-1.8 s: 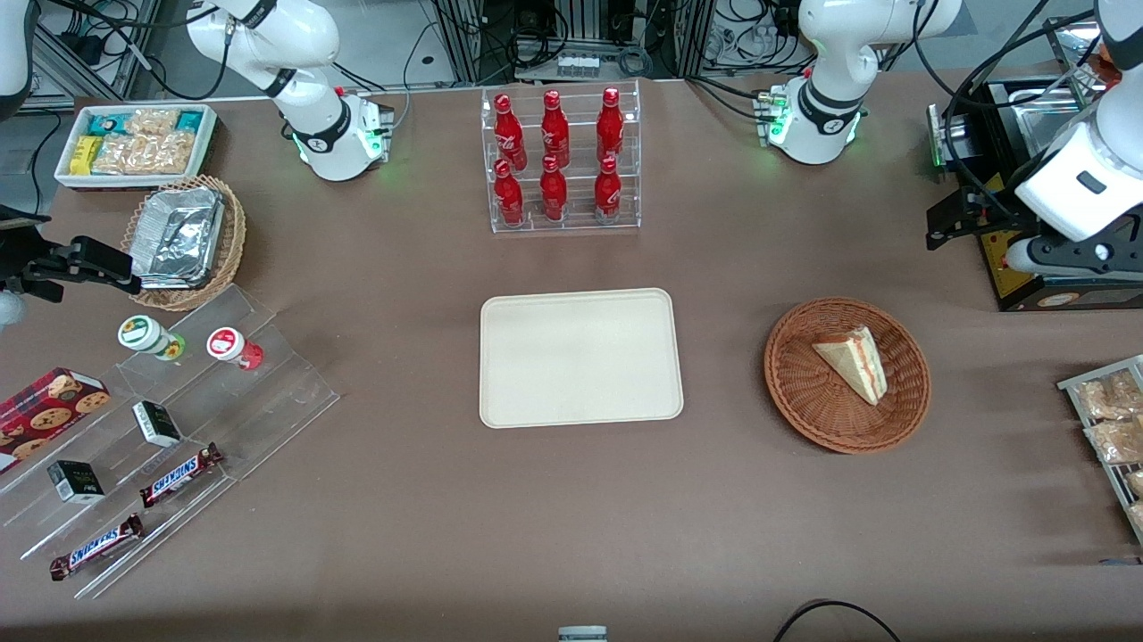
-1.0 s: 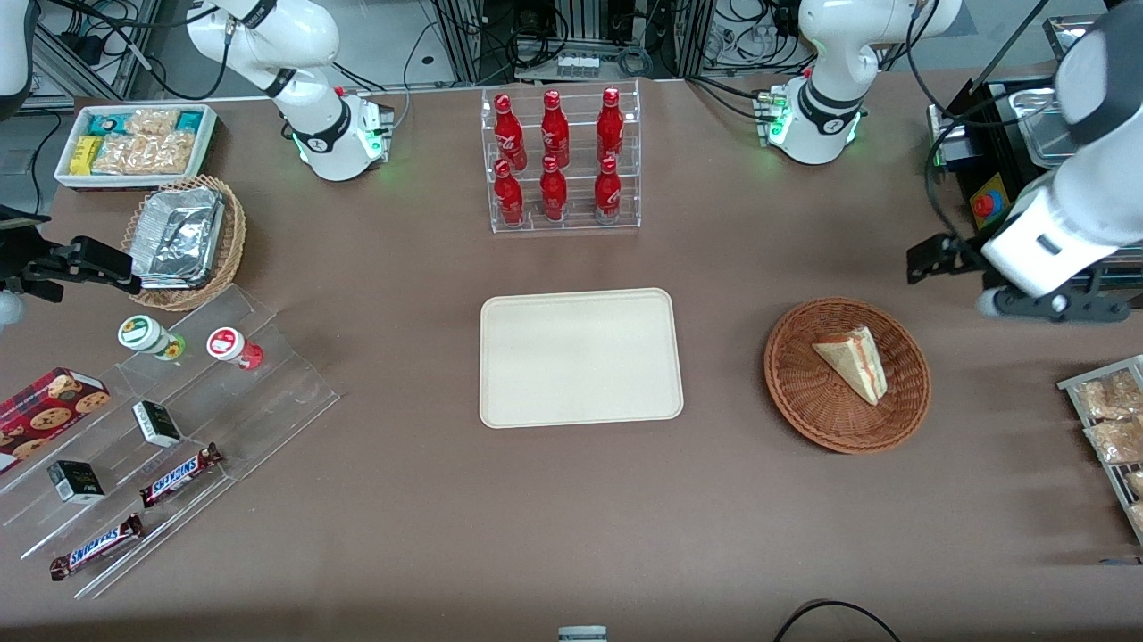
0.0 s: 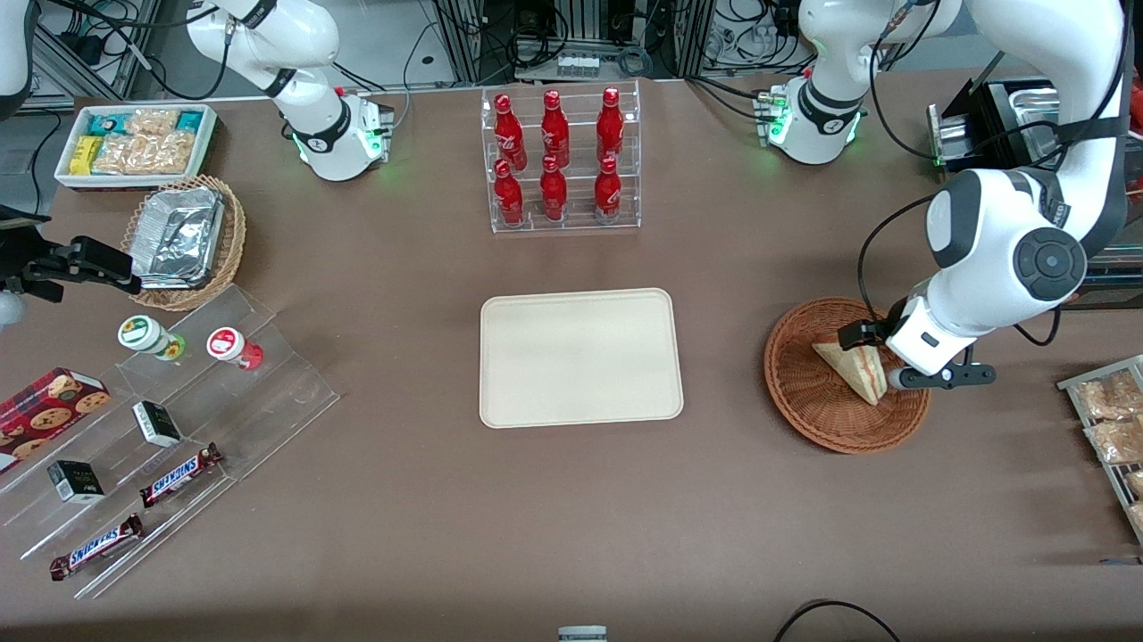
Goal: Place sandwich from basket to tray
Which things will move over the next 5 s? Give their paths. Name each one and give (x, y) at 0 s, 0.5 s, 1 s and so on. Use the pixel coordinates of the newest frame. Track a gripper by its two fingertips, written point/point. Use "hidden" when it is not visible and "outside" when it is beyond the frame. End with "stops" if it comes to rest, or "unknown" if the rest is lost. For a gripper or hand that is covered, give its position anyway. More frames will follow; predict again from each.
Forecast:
triangular sandwich: (854, 362) (854, 362) (854, 362) (854, 362) (854, 362) (854, 362) (847, 356) (803, 349) (718, 348) (651, 353) (601, 362)
gripper: (846, 345)/(899, 341) (846, 352)/(892, 333) (850, 352)/(891, 327) (846, 355)/(884, 330) (837, 362)/(873, 337) (844, 364)/(863, 350) (852, 351)/(864, 343) (798, 332)/(808, 329) (709, 328)/(720, 327) (647, 337)/(658, 337) (598, 348)/(608, 348)

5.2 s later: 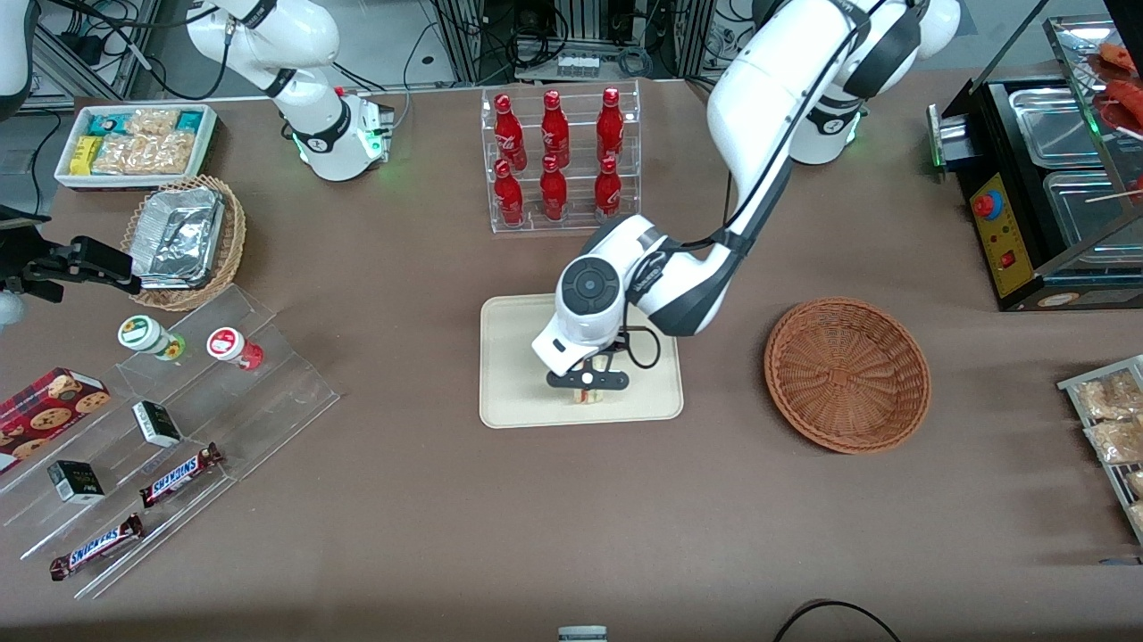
gripper: (585, 352)/(594, 352) (574, 353)/(584, 353) (569, 346)/(579, 346) (571, 345)/(580, 345) (555, 345)/(595, 345) (547, 344)/(595, 345) (571, 348)/(624, 351) (652, 359)/(709, 363) (741, 362)/(801, 365) (781, 350)/(844, 353) (827, 306)/(892, 309)

